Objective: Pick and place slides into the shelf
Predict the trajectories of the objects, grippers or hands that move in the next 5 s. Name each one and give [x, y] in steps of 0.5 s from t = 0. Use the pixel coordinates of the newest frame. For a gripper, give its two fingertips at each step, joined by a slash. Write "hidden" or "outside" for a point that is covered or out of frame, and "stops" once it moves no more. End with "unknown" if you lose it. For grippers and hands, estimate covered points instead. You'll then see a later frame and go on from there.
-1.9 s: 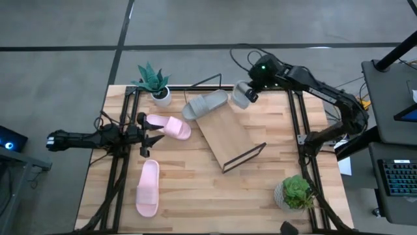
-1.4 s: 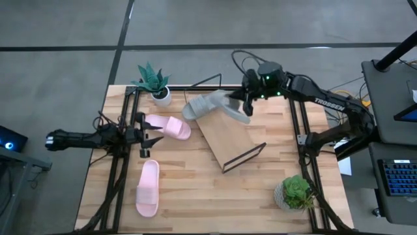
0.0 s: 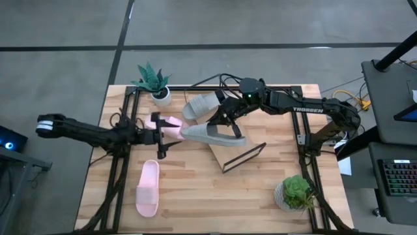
gray slide sandal: [213, 136] [213, 136] [213, 135] [212, 130] [208, 119] [205, 110] [206, 115] [212, 127] [219, 128] [223, 130] [224, 130]
robot's left gripper: [179, 126]/[181, 140] [188, 125]/[190, 139] [192, 127]/[193, 137] [193, 132]/[193, 133] [188, 120]/[188, 121] [187, 118]/[187, 119] [189, 123]/[189, 124] [193, 128]/[193, 129] [201, 129]/[201, 129] stops
robot's right gripper: [207, 123]/[207, 123] [207, 124]/[207, 124] [207, 124]/[207, 124] [207, 121]/[206, 121] [217, 104]/[217, 98] [223, 119]/[221, 110] [217, 117]/[215, 109] [216, 124]/[213, 118] [219, 127]/[216, 121] [221, 129]/[218, 123] [219, 128]/[219, 127]

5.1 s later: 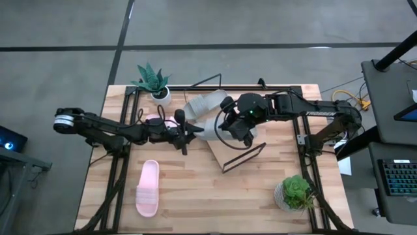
gray slide sandal: [224, 131] [220, 128] [216, 127] [212, 127] [208, 125] [208, 123] [205, 112] [205, 109] [205, 110] [205, 112] [205, 114]
robot's left gripper: [204, 130]/[204, 132] [193, 121]/[194, 131] [184, 128]/[183, 140] [184, 124]/[185, 135] [189, 121]/[190, 129] [190, 124]/[191, 125] [188, 119]/[188, 120] [187, 117]/[187, 118] [188, 117]/[188, 117] [188, 118]/[189, 120] [183, 120]/[185, 127]
robot's right gripper: [219, 128]/[219, 128] [219, 124]/[219, 124] [214, 123]/[214, 123] [212, 127]/[212, 127] [211, 126]/[211, 126] [210, 124]/[210, 124] [212, 111]/[212, 108] [223, 114]/[220, 107] [224, 115]/[221, 106] [223, 112]/[222, 110] [222, 109]/[222, 108]

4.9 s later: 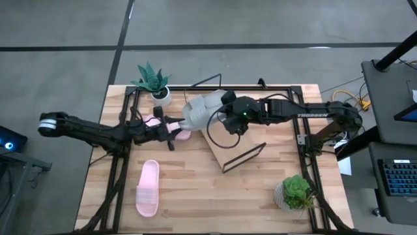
gray slide sandal: [205, 114] [206, 115] [203, 122] [204, 121] [206, 119] [206, 115] [208, 114] [213, 122] [216, 123] [214, 118] [213, 118]
robot's left gripper: [184, 119]/[186, 125] [180, 120]/[182, 127] [185, 116]/[187, 123] [192, 117]/[193, 124] [196, 119]/[196, 120] [195, 117]/[195, 117] [192, 115]/[192, 115] [200, 121]/[200, 121] [204, 123]/[204, 123] [204, 121]/[204, 121] [206, 120]/[206, 120]
robot's right gripper: [221, 112]/[220, 110] [222, 113]/[222, 112] [218, 119]/[218, 117] [218, 118]/[218, 116] [219, 118]/[218, 117] [221, 117]/[219, 109] [226, 118]/[225, 110] [226, 100]/[228, 91] [226, 100]/[228, 91] [226, 100]/[228, 91] [226, 103]/[228, 94]

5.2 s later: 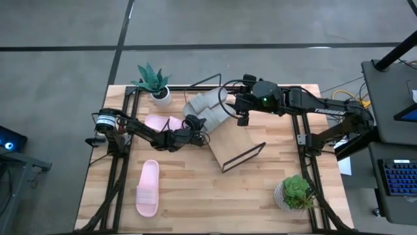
robot's left gripper: [206, 119]/[205, 120] [205, 116]/[205, 122] [205, 117]/[205, 124] [205, 115]/[205, 122] [204, 114]/[204, 122] [204, 116]/[203, 123] [200, 114]/[200, 122] [192, 114]/[194, 123] [187, 114]/[187, 115] [182, 110]/[182, 110] [177, 106]/[177, 106]
robot's right gripper: [226, 103]/[228, 94] [227, 104]/[228, 95] [227, 104]/[228, 96] [227, 104]/[228, 96] [228, 105]/[229, 97] [228, 106]/[229, 98] [229, 108]/[230, 100] [233, 120]/[232, 114] [224, 121]/[224, 121] [220, 132]/[220, 132] [219, 135]/[219, 135]

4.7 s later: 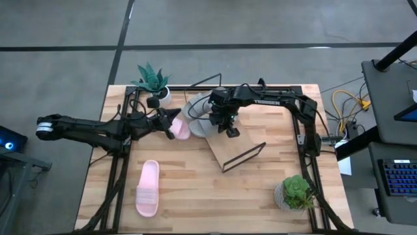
robot's left gripper: [180, 108]/[180, 108] [177, 106]/[177, 106] [177, 106]/[177, 106] [177, 106]/[177, 106] [177, 107]/[177, 107] [177, 107]/[177, 107] [174, 110]/[174, 110] [172, 123]/[172, 123] [165, 118]/[168, 122] [163, 119]/[169, 124] [166, 124]/[172, 128]
robot's right gripper: [219, 134]/[219, 134] [219, 136]/[219, 136] [217, 132]/[217, 132] [218, 128]/[218, 128] [217, 127]/[217, 127] [220, 126]/[219, 123] [221, 110]/[221, 108] [225, 108]/[225, 106] [223, 110]/[223, 108] stops

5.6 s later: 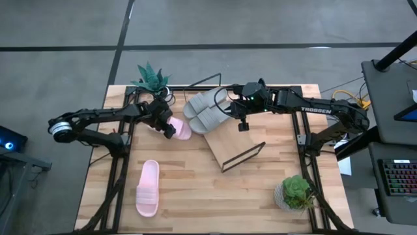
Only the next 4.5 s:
pink slide sandal: [169, 127] [165, 125] [166, 114] [169, 107] [178, 109] [183, 109] [187, 110] [190, 110] [193, 110] [196, 123]
robot's left gripper: [172, 127]/[175, 131] [170, 131]/[170, 131] [169, 120]/[169, 120] [171, 113]/[171, 113] [180, 114]/[180, 114] [184, 115]/[184, 115] [189, 116]/[189, 116] [188, 116]/[188, 116] [183, 106]/[181, 116] [176, 99]/[177, 110]
robot's right gripper: [225, 113]/[225, 111] [225, 113]/[224, 111] [218, 120]/[217, 119] [211, 125]/[210, 122] [206, 121]/[204, 117] [208, 119]/[205, 115] [208, 119]/[205, 116] [207, 117]/[207, 117] [213, 114]/[213, 113] [220, 123]/[219, 122]

